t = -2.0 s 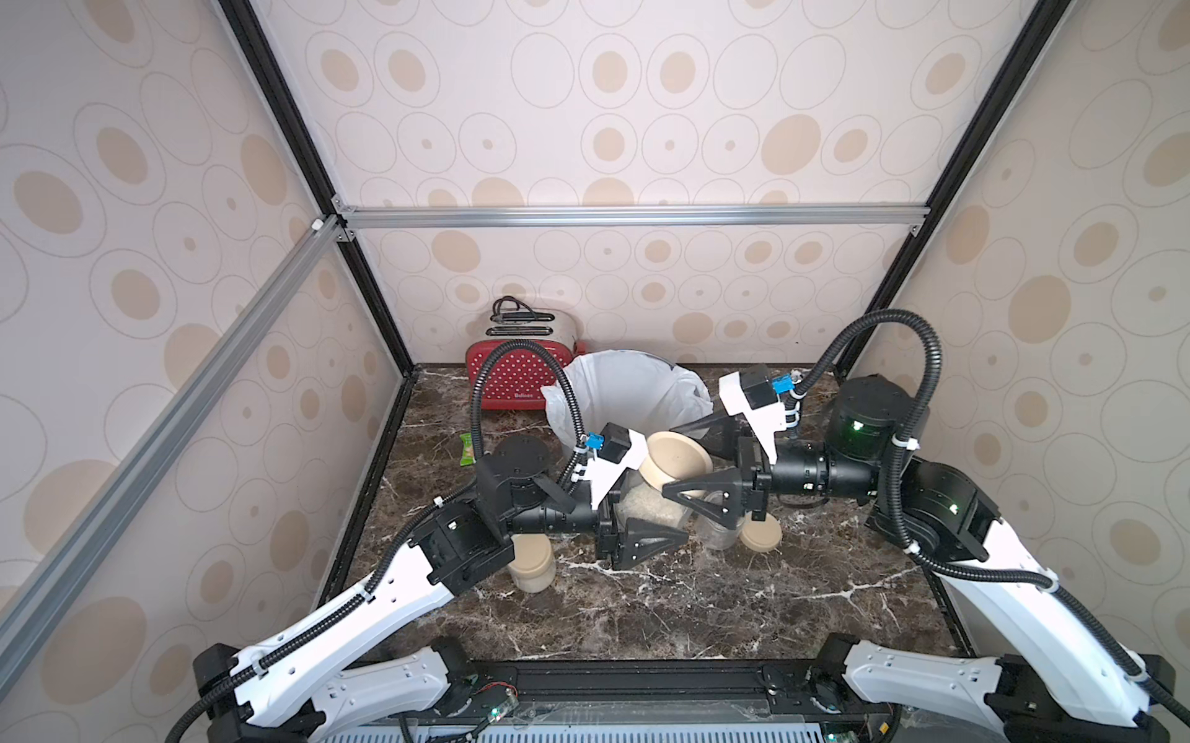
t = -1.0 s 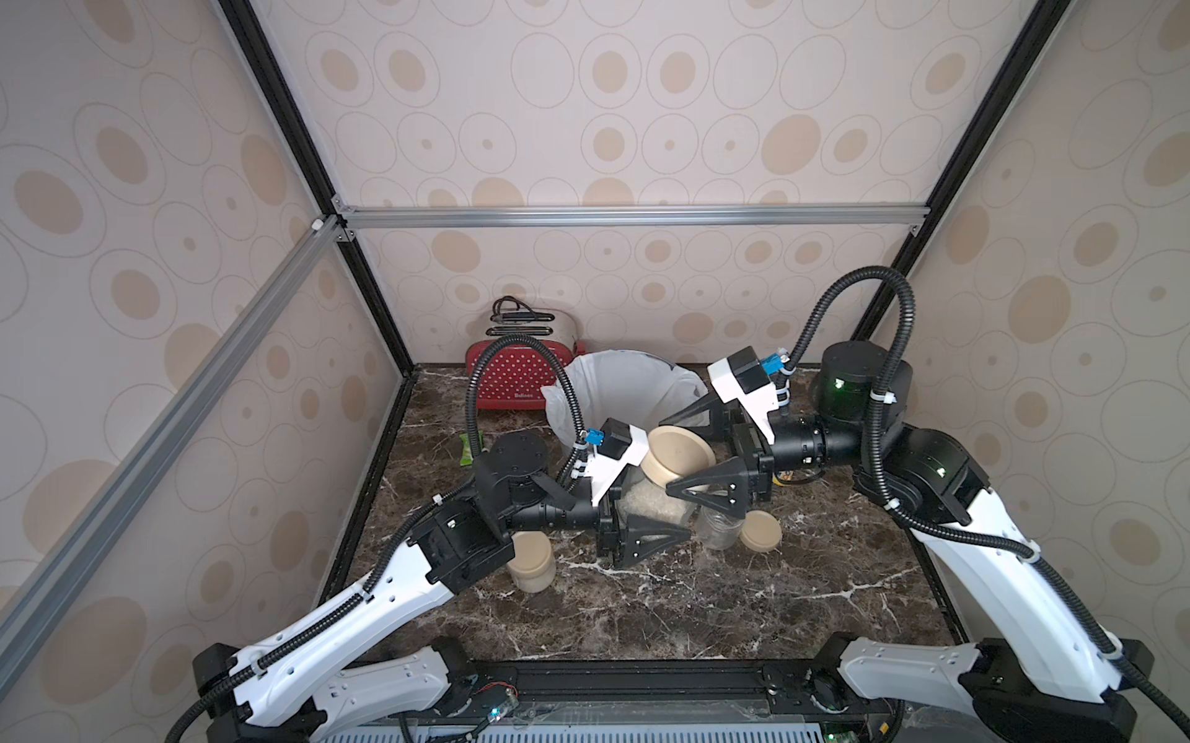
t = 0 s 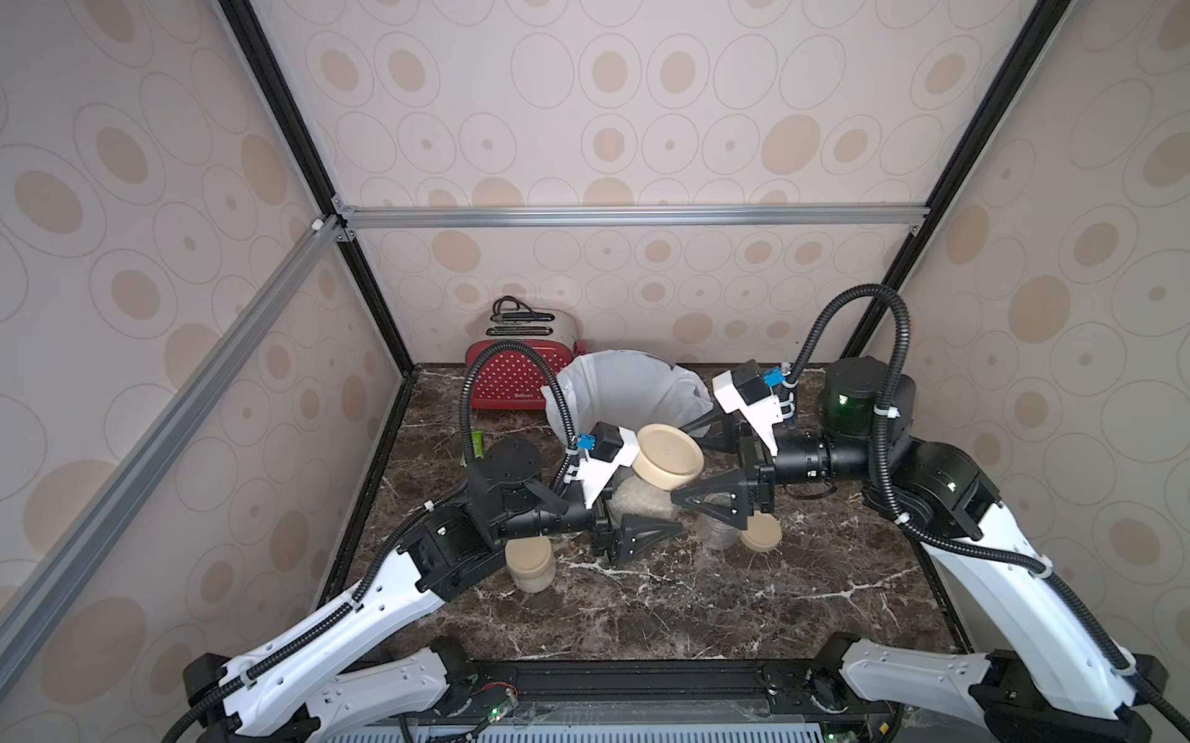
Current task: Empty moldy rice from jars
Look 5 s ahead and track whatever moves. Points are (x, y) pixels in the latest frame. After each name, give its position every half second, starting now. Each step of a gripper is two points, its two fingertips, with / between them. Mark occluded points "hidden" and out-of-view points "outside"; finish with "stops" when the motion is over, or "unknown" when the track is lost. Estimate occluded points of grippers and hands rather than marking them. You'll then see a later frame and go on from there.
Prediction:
robot's right gripper: (666, 495)/(668, 438) (684, 493)/(698, 450) (653, 481)/(679, 450) (641, 476)/(667, 451) (650, 482)/(663, 444) (665, 484)/(652, 432) (666, 484)/(655, 433) (663, 489)/(653, 429) (667, 481)/(664, 421) (683, 462)/(697, 418) (664, 487)/(692, 456)

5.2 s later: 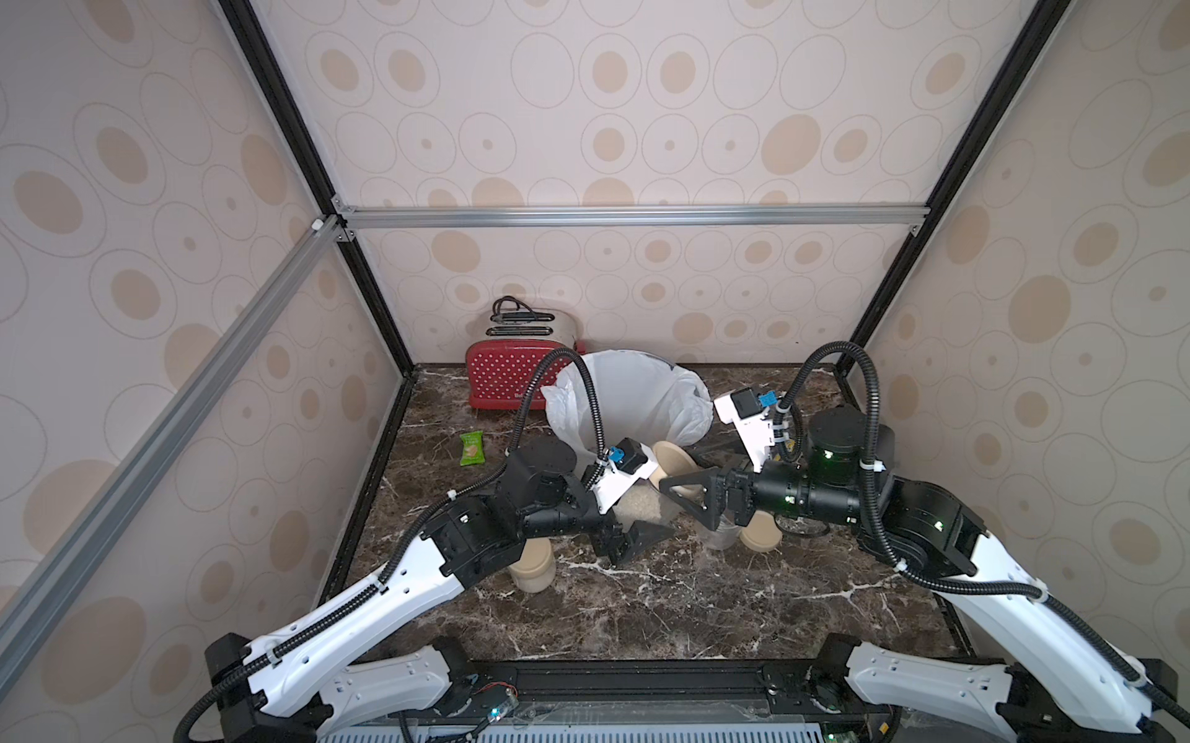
clear glass rice jar: (647, 498) (645, 496) (647, 491) (652, 489) (654, 490) (650, 490) (641, 489) (633, 494) (627, 483) stops
beige round jar lid: (675, 472) (673, 470) (673, 461) (674, 448) (673, 433) (674, 422) (680, 417) (695, 450) (700, 497) (682, 545) (671, 567)
robot's left gripper: (648, 483)/(671, 531) (647, 483)/(671, 531) (650, 482)/(672, 532) (675, 469)/(685, 531) (669, 469)/(683, 527) (660, 485)/(678, 537) (648, 481)/(668, 534) (632, 486)/(654, 540) (629, 470)/(652, 528) stops
robot's right gripper: (658, 484)/(686, 456) (646, 479)/(674, 455) (648, 481)/(668, 452) (664, 480)/(645, 425) (664, 469)/(650, 419) (660, 436)/(658, 391) (663, 433)/(666, 391) (677, 470)/(694, 437) (682, 506)/(706, 482) (665, 563)/(695, 540) (653, 581)/(686, 559)

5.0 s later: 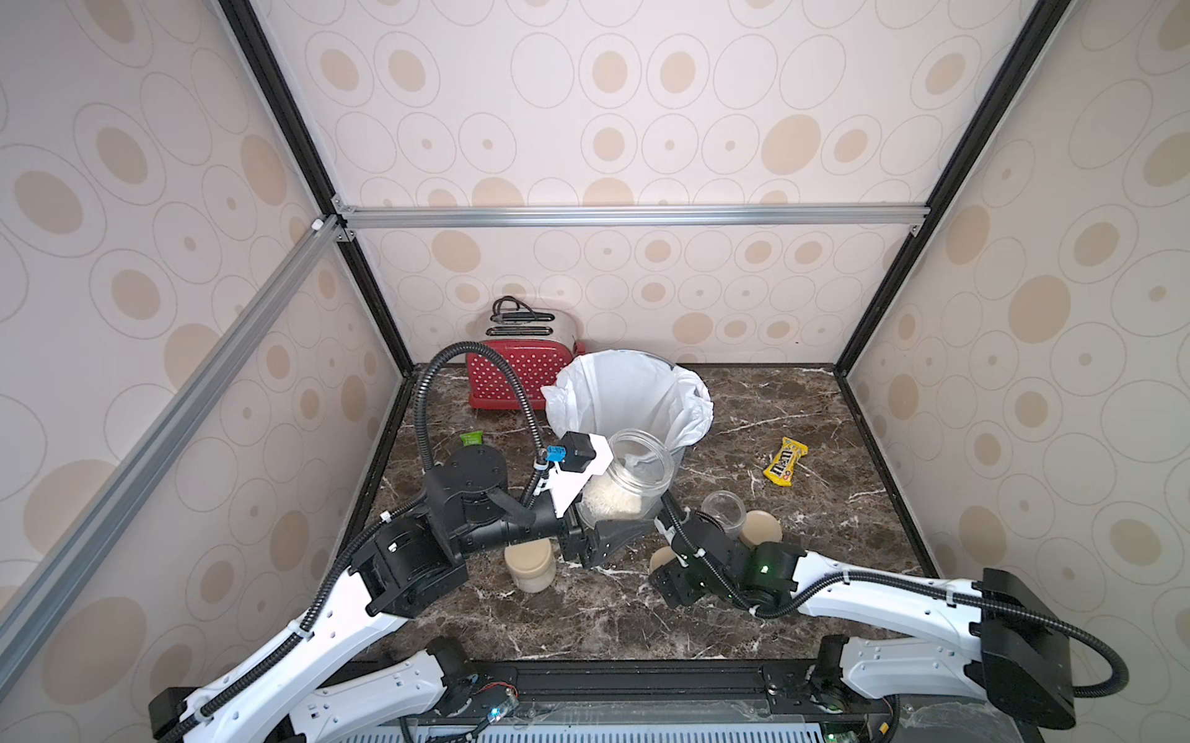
clear glass rice jar: (627, 479) (627, 478) (629, 477) (630, 476) (627, 476) (621, 457) (615, 427) (599, 390) stops
robot's left gripper: (627, 465)/(651, 523) (627, 465)/(651, 523) (628, 465)/(652, 522) (629, 464)/(653, 521) (627, 462)/(652, 519) (625, 462)/(650, 518) (612, 419)/(640, 465) (590, 384)/(617, 421) (594, 381)/(616, 421) stops
robot's right gripper: (653, 581)/(686, 559) (652, 581)/(686, 563) (654, 581)/(689, 565) (652, 580)/(687, 565) (650, 578)/(693, 561) (659, 571)/(702, 552) (674, 549)/(718, 526) (660, 429)/(708, 393) (638, 373)/(656, 332) (629, 397)/(637, 362) (624, 400)/(628, 372)

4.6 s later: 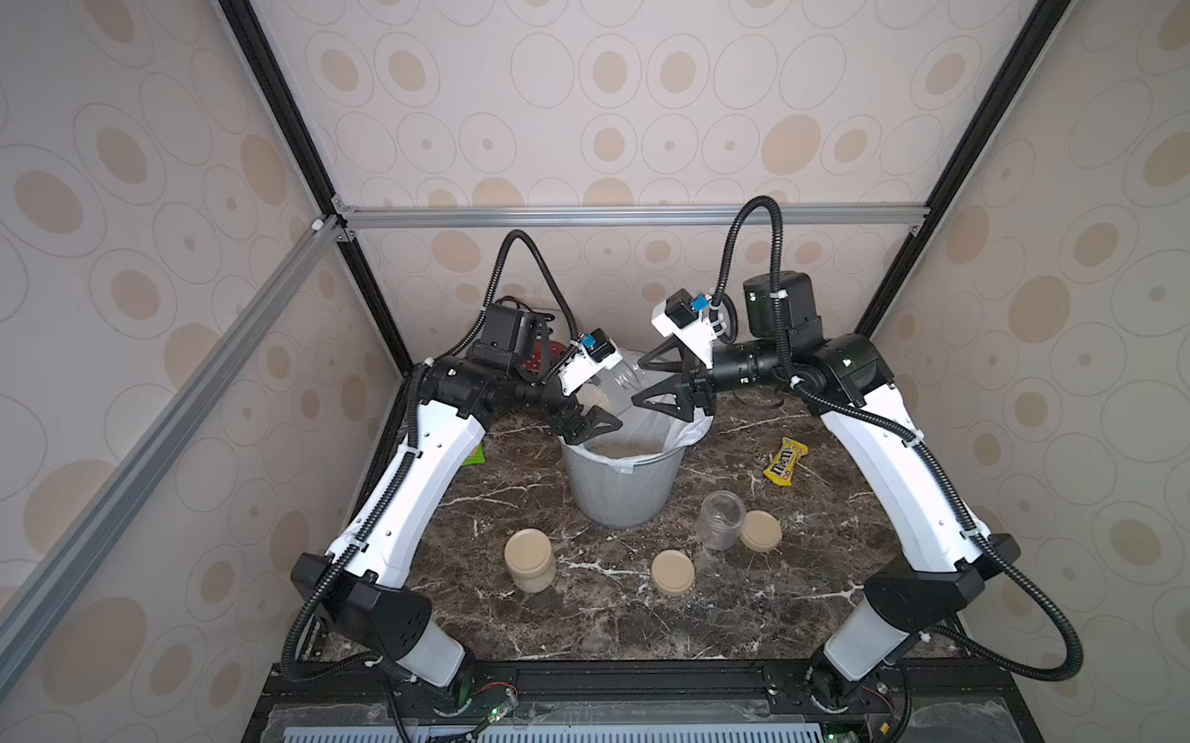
clear glass rice jar: (606, 386) (606, 386) (604, 386) (604, 386) (603, 385) (601, 385) (599, 385) (614, 377) (621, 368) (628, 358) (626, 354)
robot's left gripper: (599, 383)/(617, 423) (602, 383)/(619, 424) (601, 385)/(618, 425) (599, 387)/(617, 425) (601, 390)/(619, 428) (591, 373)/(617, 417) (576, 371)/(603, 421) (571, 363)/(599, 417) (533, 349)/(585, 371) (516, 345)/(544, 310) (564, 362)/(566, 311)
robot's right gripper: (629, 399)/(635, 365) (621, 399)/(625, 375) (612, 399)/(614, 384) (607, 396)/(607, 387) (607, 397)/(607, 391) (603, 394)/(604, 389) (598, 399)/(599, 395) (611, 389)/(612, 386) (612, 393)/(614, 391) (616, 378)/(618, 376) (614, 357)/(616, 355)

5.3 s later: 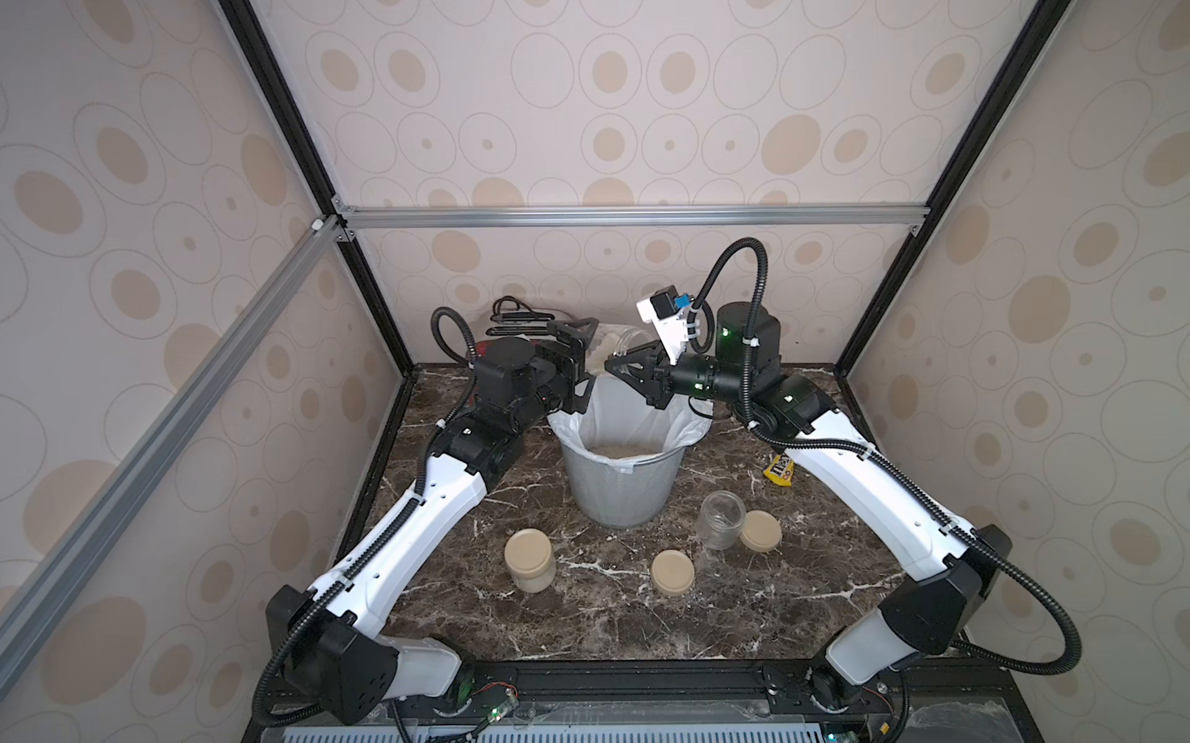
clear glass rice jar: (621, 353) (617, 355) (617, 355) (616, 354) (615, 353) (609, 352) (601, 351) (593, 349) stops
robot's left gripper: (595, 373)/(596, 322) (611, 373)/(608, 322) (618, 366)/(609, 316) (619, 360)/(610, 318) (612, 358)/(605, 318) (594, 355)/(599, 318) (586, 346)/(599, 312) (575, 338)/(596, 308) stops
robot's right gripper: (604, 363)/(606, 361) (603, 368)/(605, 366) (606, 372)/(608, 370) (607, 370)/(609, 368) (606, 391)/(620, 375) (677, 426)/(708, 406) (726, 494)/(761, 487) (715, 505)/(750, 503) stops

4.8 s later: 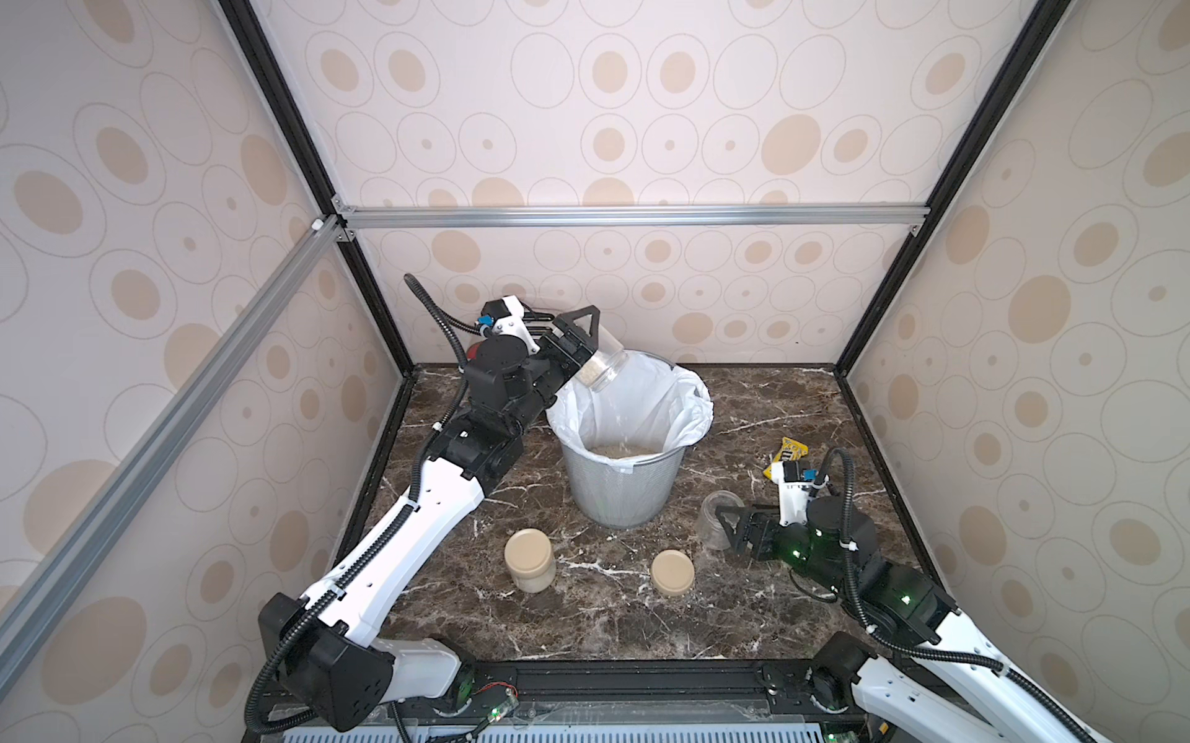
clear glass rice jar: (588, 349) (588, 353) (589, 353) (588, 354) (587, 357) (586, 356) (586, 355) (589, 353) (599, 353) (608, 353) (619, 357)
robot's left gripper: (568, 338)/(593, 310) (566, 343)/(595, 317) (568, 336)/(599, 313) (566, 337)/(600, 315) (565, 340)/(601, 320) (564, 342)/(602, 324) (564, 336)/(605, 322) (571, 329)/(615, 322) (581, 331)/(629, 332) (589, 327)/(639, 336) (597, 324)/(648, 341)

